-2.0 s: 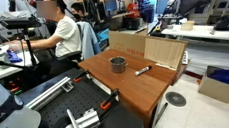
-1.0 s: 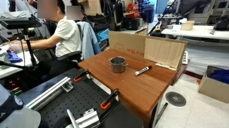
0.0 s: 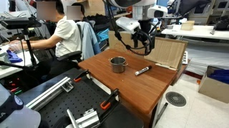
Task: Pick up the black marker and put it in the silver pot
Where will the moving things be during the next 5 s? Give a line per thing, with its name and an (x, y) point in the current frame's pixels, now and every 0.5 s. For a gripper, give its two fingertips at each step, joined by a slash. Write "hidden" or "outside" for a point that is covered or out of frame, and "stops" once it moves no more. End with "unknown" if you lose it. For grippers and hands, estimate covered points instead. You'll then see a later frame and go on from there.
black and white marker: (143, 70) (143, 70) (143, 70) (143, 70) (142, 68) (138, 61) (130, 49) (124, 47) (120, 52) (118, 56) (119, 58)
gripper: (146, 55)/(136, 48) (149, 66)/(139, 59) (152, 71)/(143, 64) (152, 71)/(146, 67) (150, 69)/(148, 67) (147, 59)/(145, 57) (139, 46)/(137, 45) (133, 40)/(130, 38) (128, 50)/(126, 49) (125, 50)/(123, 49) (126, 49)/(123, 47)

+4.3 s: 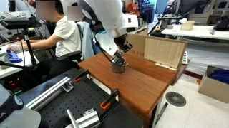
black and white marker: (117, 56) (118, 57) (119, 58) (120, 60) stops
gripper: (126, 51)/(123, 50) (125, 49)/(123, 47) (127, 52)/(124, 51) (129, 57)/(125, 54) (132, 58)/(122, 51) (125, 57)/(116, 50) (122, 50)/(113, 43) stops

